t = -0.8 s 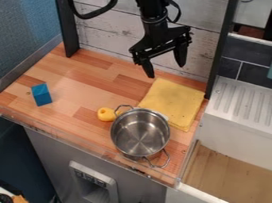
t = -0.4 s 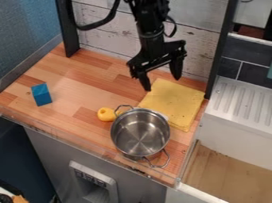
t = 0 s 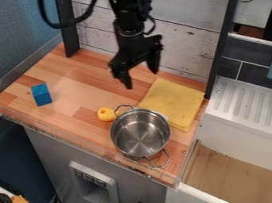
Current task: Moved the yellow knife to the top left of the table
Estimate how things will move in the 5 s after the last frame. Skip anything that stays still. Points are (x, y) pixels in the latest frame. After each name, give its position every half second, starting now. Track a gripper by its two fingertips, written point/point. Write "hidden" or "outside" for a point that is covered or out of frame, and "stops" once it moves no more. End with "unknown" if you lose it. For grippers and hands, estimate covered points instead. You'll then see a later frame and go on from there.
toy knife with yellow handle: (133, 115) (133, 115) (133, 115) (133, 114) (134, 114) (128, 111) (96, 100) (64, 89) (31, 86) (14, 96) (11, 104)
black robot gripper: (130, 89)/(155, 73) (115, 100)/(135, 82) (101, 111)/(115, 91) (102, 115)/(113, 97) (103, 119)/(111, 103) (97, 119)/(104, 106) (64, 105)/(74, 93) (32, 91)/(44, 80) (6, 85)/(13, 76) (0, 91)/(0, 84) (0, 97)/(0, 90)

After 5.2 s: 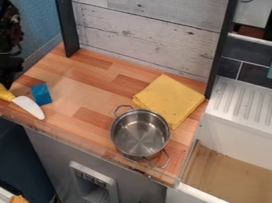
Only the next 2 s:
toy knife with yellow handle: (20, 102) (38, 93) (61, 87) (83, 84) (104, 79)
blue cube: (42, 95) (54, 87) (68, 78) (85, 72) (105, 68)
black robot gripper: (0, 93)/(7, 88) (11, 87)/(25, 81) (34, 81)/(48, 75) (58, 78)/(71, 73) (80, 72)/(94, 68)

